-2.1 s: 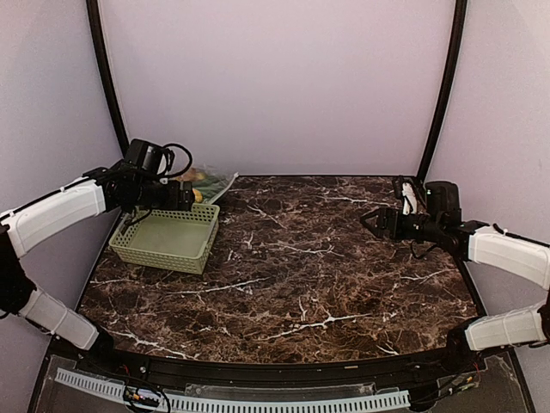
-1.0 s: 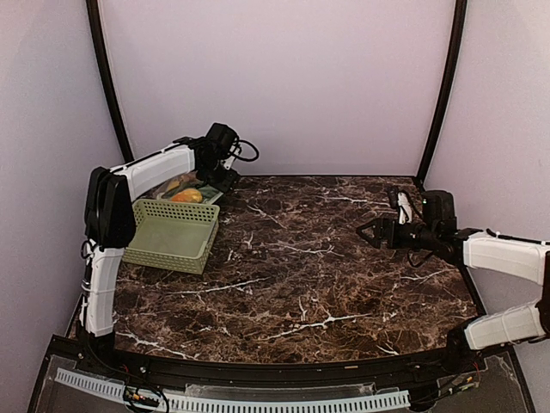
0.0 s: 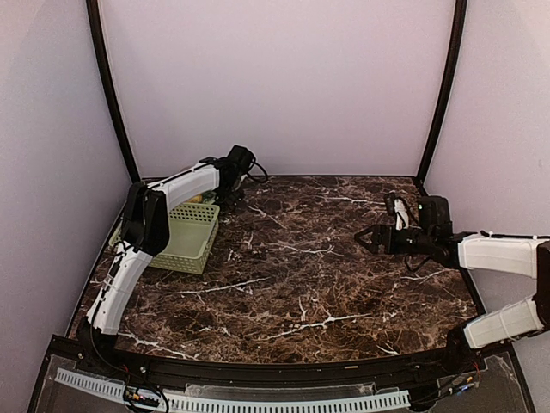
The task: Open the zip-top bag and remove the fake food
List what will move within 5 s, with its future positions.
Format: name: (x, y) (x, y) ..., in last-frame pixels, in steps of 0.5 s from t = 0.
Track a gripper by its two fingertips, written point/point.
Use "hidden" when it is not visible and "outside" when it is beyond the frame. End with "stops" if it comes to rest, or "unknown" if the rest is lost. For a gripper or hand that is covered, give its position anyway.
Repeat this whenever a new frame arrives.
clear zip-top bag with white dots: (194, 188) (212, 190) (233, 192) (258, 197) (286, 215) (286, 234) (283, 252) (279, 269) stops
green leafy toy bok choy: (209, 186) hidden hidden hidden (300, 224) (293, 236) (287, 252) (282, 268) stops
orange-yellow toy mango: (187, 197) hidden hidden hidden (259, 223) (252, 236) (246, 251) (240, 266) (242, 267) stops
robot's left gripper: (213, 184)/(231, 201) (214, 182)/(221, 189) (231, 186)/(231, 186) (291, 200)/(291, 200) (306, 210)/(306, 210) (285, 222)/(285, 222) (276, 231)/(276, 231) (278, 237)/(278, 237) (280, 242)/(280, 242) (297, 213)/(299, 237) (327, 229)/(328, 242)
robot's right gripper: (355, 238)/(376, 238) (355, 239)/(375, 239) (358, 233)/(378, 234) (372, 222)/(392, 222) (386, 218)/(405, 213) (376, 227)/(390, 213) (332, 267)/(342, 237) (329, 255)/(336, 228) (322, 250)/(323, 246) (320, 246)/(320, 245) (319, 247)/(320, 246)

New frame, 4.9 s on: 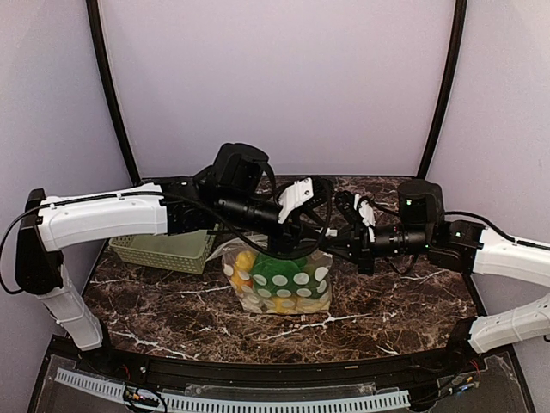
clear zip-top bag with white dots: (278, 273) (279, 273) (289, 274) (304, 265) (313, 254) (318, 236) (321, 219) (317, 239) (316, 259) (311, 273) (310, 275)
green leafy toy bok choy: (283, 271) (284, 270) (294, 271) (308, 261) (320, 251) (325, 237) (329, 224) (324, 249) (319, 267) (311, 279) (312, 280)
orange-yellow toy mango: (244, 268) (245, 268) (253, 272) (267, 262) (279, 254) (286, 238) (293, 223) (292, 238) (290, 256) (282, 268) (278, 269)
yellow toy lemon: (284, 304) (286, 303) (295, 305) (307, 296) (318, 285) (323, 269) (327, 254) (323, 275) (319, 298) (301, 313) (297, 313)
pale yellow toy food: (313, 302) (315, 301) (324, 305) (336, 294) (346, 282) (350, 267) (354, 252) (349, 277) (348, 302) (328, 322) (323, 325)
robot's left gripper: (326, 228)/(328, 242) (330, 232)/(330, 236) (313, 232)/(313, 235) (273, 222)/(274, 226) (249, 223)/(250, 226) (248, 220)/(249, 223) (268, 191)/(270, 193) (269, 224)/(270, 226) (266, 218)/(267, 221) (268, 220)/(268, 224) (263, 217)/(264, 220)
robot's right gripper: (319, 247)/(319, 246) (322, 245)/(322, 244) (333, 245)/(333, 244) (349, 232)/(350, 231) (364, 222)/(365, 221) (367, 221)/(367, 220) (360, 200)/(361, 200) (344, 246)/(349, 240) (335, 241)/(352, 217) (335, 250)/(351, 224) (338, 296)/(350, 270)

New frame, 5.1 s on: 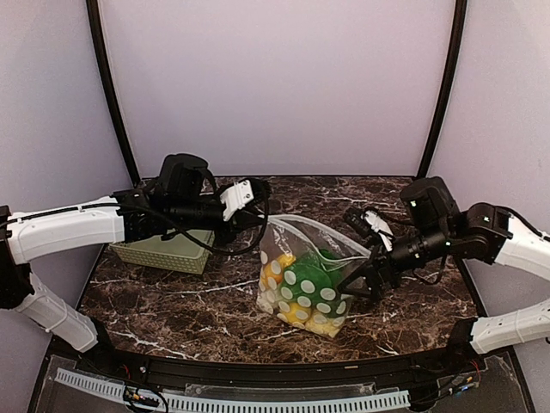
clear zip-top bag with white dots: (310, 275) (312, 276) (312, 276) (312, 274) (326, 258) (346, 237) (328, 260) (323, 261) (324, 262) (318, 262) (315, 262)
green toy cucumber: hidden hidden hidden hidden hidden (347, 237) (321, 264) (311, 272) (309, 272) stops
green leafy toy bok choy: (312, 280) (312, 282) (311, 282) (311, 281) (324, 265) (342, 244) (317, 267) (309, 274) (303, 272) stops
orange-yellow toy mango: (278, 269) (278, 270) (278, 269) (279, 267) (299, 247) (327, 222) (302, 247) (293, 253) (291, 250) stops
yellow toy lemon: (297, 313) (297, 314) (296, 314) (294, 311) (320, 288) (361, 254) (346, 274) (340, 278) (334, 278) (332, 280) (330, 281)
pale yellow toy food: (322, 324) (322, 325) (320, 325) (320, 324) (341, 296) (375, 251) (364, 259) (359, 262) (356, 265) (353, 267) (352, 268)
brown toy potato: hidden hidden hidden hidden hidden hidden (342, 255) (335, 257) (331, 257) stops
robot's left gripper: (263, 217)/(264, 220) (263, 218)/(264, 221) (264, 218)/(264, 221) (265, 214)/(266, 218) (284, 206)/(285, 209) (300, 194)/(305, 201) (238, 223)/(255, 233) (254, 261)/(274, 266) (265, 266)/(282, 266) (229, 276)/(244, 277) (214, 239)/(232, 243)
robot's right gripper: (339, 289)/(352, 262) (322, 222)/(337, 207) (325, 233)/(327, 231) (325, 236)/(330, 230) (346, 212)/(346, 212) (346, 224)/(346, 223) (314, 239)/(315, 238) (295, 251)/(295, 251) (290, 244)/(291, 244) (290, 246)/(290, 245) (287, 253)/(287, 253)

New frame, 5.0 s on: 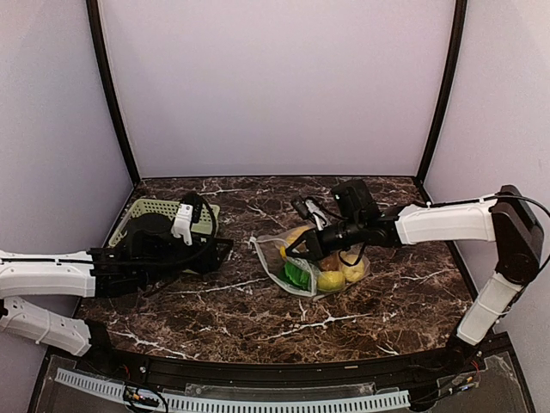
green toy cucumber: (306, 274) (307, 272) (308, 271) (309, 271) (309, 271) (309, 271) (307, 268) (303, 262) (298, 256) (292, 251) (269, 265)
robot's left gripper: (214, 239)/(232, 243) (215, 234)/(231, 244) (266, 266)/(276, 279) (298, 260)/(311, 277) (304, 258)/(319, 279) (302, 257)/(322, 284) (284, 255)/(303, 275) (286, 251)/(297, 263) (293, 256)/(298, 262) (274, 258)/(279, 264) (248, 281)/(253, 286)
robot's right gripper: (287, 253)/(287, 253) (287, 254)/(288, 253) (295, 245)/(296, 245) (294, 247)/(295, 247) (296, 248)/(296, 247) (296, 249)/(296, 249) (298, 253)/(298, 253) (298, 254)/(299, 254) (301, 251)/(301, 251) (306, 247)/(307, 247) (311, 242)/(312, 242)

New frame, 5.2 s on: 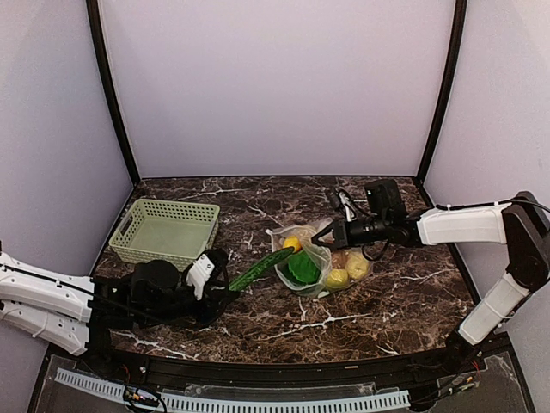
green toy cucumber: (260, 269) (178, 222) hidden hidden (180, 227) (186, 229) hidden (180, 226) hidden hidden hidden
robot's left gripper: (232, 286)/(237, 292) (165, 242)/(171, 242) (158, 216)/(164, 212) (164, 226)/(169, 222) (170, 229)/(175, 225) (182, 213)/(199, 199) (211, 203)/(230, 202) (278, 243)/(291, 253) (293, 231)/(305, 239) (296, 241)/(310, 256) (298, 255)/(310, 267)
robot's right gripper: (313, 241)/(314, 241) (313, 242)/(313, 242) (312, 243)/(312, 243) (312, 244)/(312, 244) (310, 242)/(310, 242) (309, 241)/(309, 241) (310, 240)/(310, 240) (311, 236)/(311, 236) (310, 235)/(311, 235) (309, 227)/(309, 227) (310, 234)/(310, 234)

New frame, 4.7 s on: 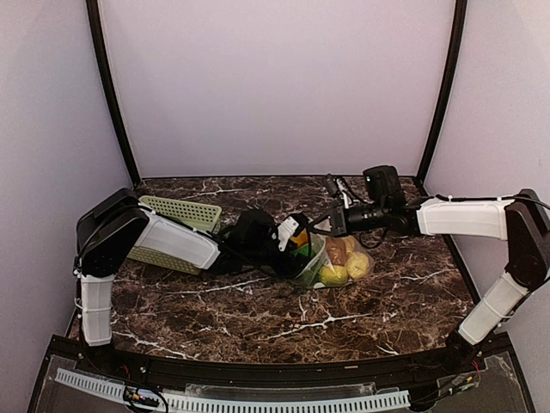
clear zip-top bag with white dots: (327, 253) (327, 256) (316, 259) (313, 259) (311, 261) (310, 261) (306, 260) (305, 257) (310, 250) (316, 253) (319, 249)
green leafy toy bok choy: (302, 257) (305, 261) (297, 264) (293, 257) (296, 256) (295, 260) (288, 257) (286, 250) (288, 238) (278, 249) (254, 230)
orange-yellow toy mango: (299, 238) (300, 243) hidden hidden (278, 266) (285, 274) (284, 275) (287, 270) (293, 260) (306, 257) (305, 249)
yellow toy lemon: (333, 274) (334, 276) (333, 275) (325, 272) (323, 275) (319, 277) (313, 277) (310, 275) (311, 269) (320, 272) (322, 266)
pale yellow toy food: (357, 264) (358, 266) (352, 263) (345, 261) (343, 262) (341, 262) (336, 265) (336, 266) (338, 264) (345, 259) (348, 257)
brown toy potato: (336, 250) (338, 256) (334, 256) (328, 253) (324, 252) (322, 249) (317, 250) (315, 250) (314, 249) (317, 249) (322, 245)
robot's left gripper: (296, 247)/(312, 263) (301, 259)/(305, 262) (294, 255)/(295, 256) (290, 248)/(291, 248) (291, 248)/(292, 248) (290, 248)/(291, 248) (281, 250)/(282, 249) (281, 248)/(281, 247) (281, 235)/(282, 235) (272, 245)/(273, 245) (250, 234)/(250, 233)
robot's right gripper: (309, 228)/(309, 228) (311, 239)/(312, 239) (313, 243)/(313, 243) (312, 240)/(312, 240) (306, 243)/(307, 243) (313, 231)/(322, 229) (326, 245)/(339, 242) (326, 253)/(337, 250) (335, 246)/(336, 246) (346, 239)/(346, 239) (352, 240)/(353, 240)

